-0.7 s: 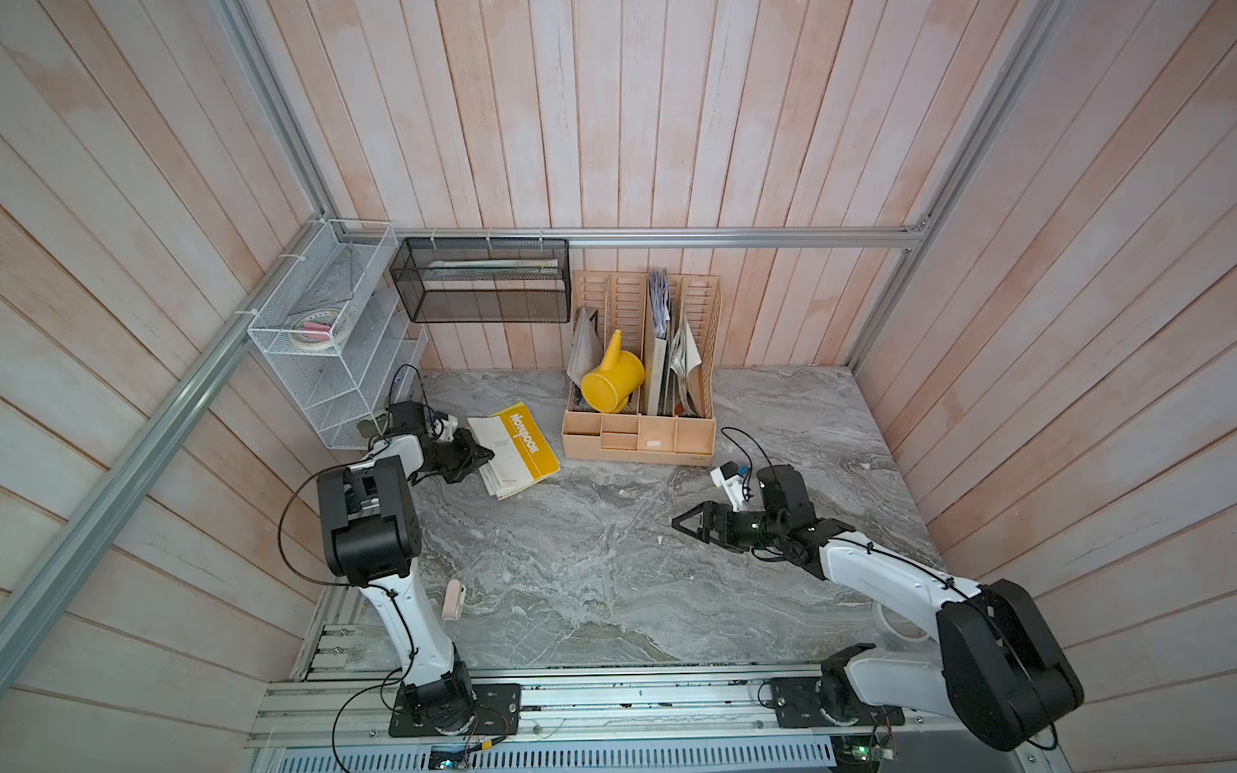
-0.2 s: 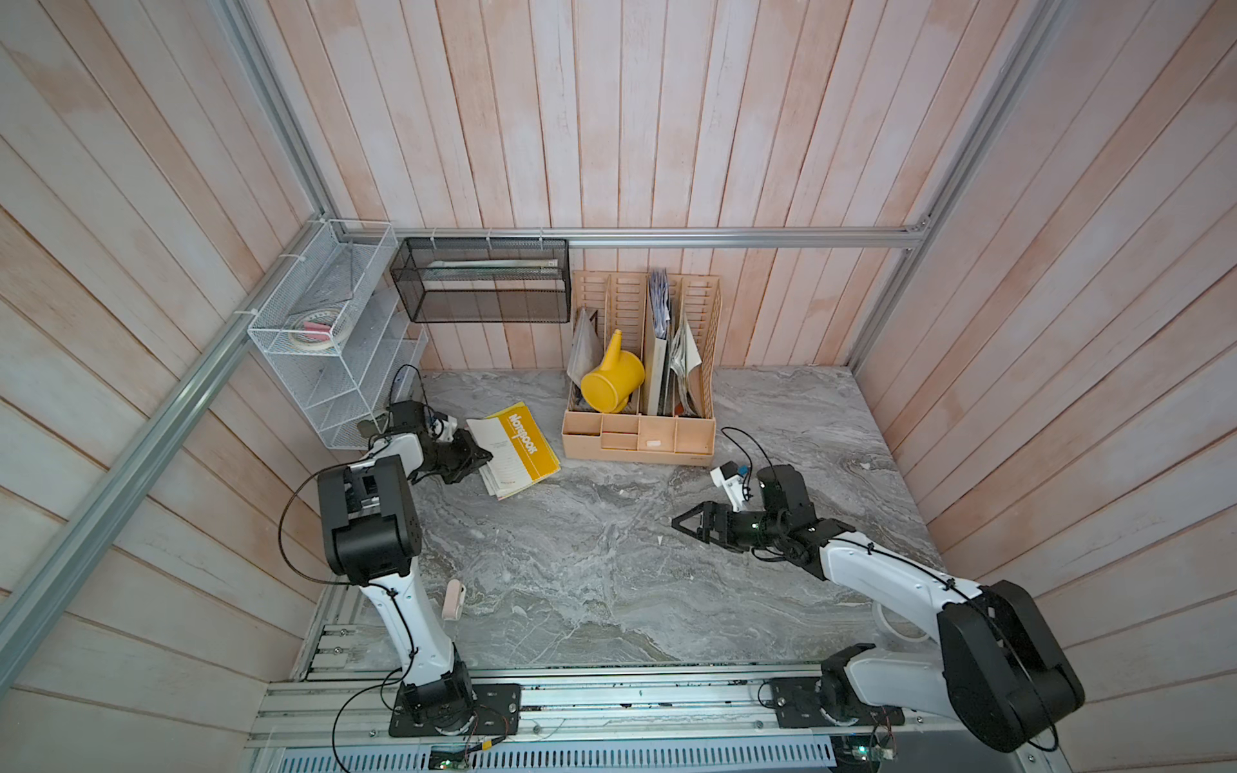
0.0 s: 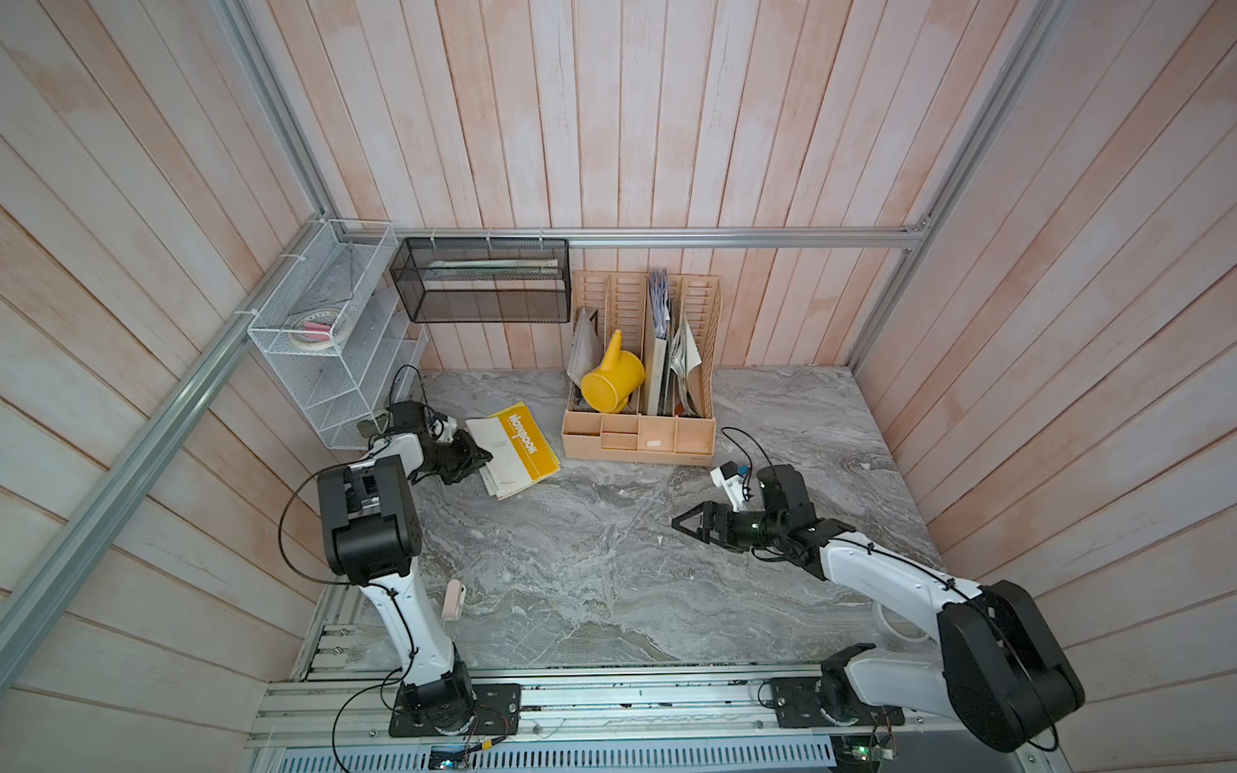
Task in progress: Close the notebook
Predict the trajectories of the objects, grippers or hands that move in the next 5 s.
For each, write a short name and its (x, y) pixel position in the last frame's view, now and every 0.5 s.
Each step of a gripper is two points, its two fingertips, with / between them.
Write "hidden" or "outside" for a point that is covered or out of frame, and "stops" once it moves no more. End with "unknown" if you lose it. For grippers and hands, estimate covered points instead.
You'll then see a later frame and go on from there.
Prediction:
robot's left gripper: (489, 459)/(491, 456) (488, 461)/(492, 455) (484, 454)/(489, 449) (480, 451)/(485, 445) (464, 445)/(470, 440) (465, 446)/(471, 441) (476, 444)/(482, 439) (479, 444)/(484, 440) (446, 403)/(479, 386) (397, 454)/(449, 435) (395, 499)/(450, 480)
robot's right gripper: (673, 523)/(697, 532) (672, 526)/(695, 534) (668, 531)/(692, 540) (662, 533)/(687, 541) (660, 534)/(685, 541) (659, 535)/(684, 542) (659, 535)/(683, 542) (659, 535)/(683, 542) (658, 520)/(682, 525) (719, 478)/(750, 478) (769, 498)/(814, 500)

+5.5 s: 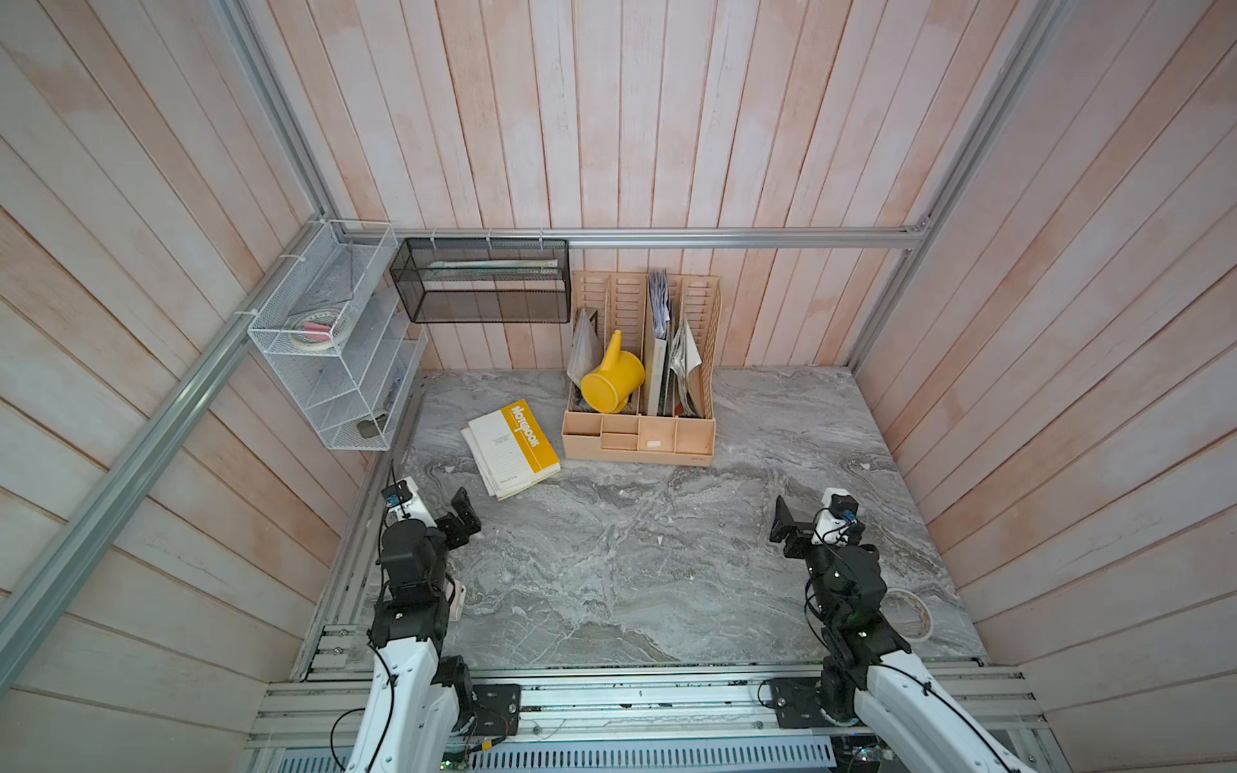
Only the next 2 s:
robot's left gripper: (416, 510)/(463, 491) (433, 504)/(480, 492) (432, 490)/(480, 480) (440, 480)/(488, 474) (455, 470)/(502, 470)
robot's right gripper: (781, 497)/(832, 502) (805, 477)/(859, 490) (798, 456)/(847, 459) (788, 487)/(837, 490) (797, 463)/(847, 470)

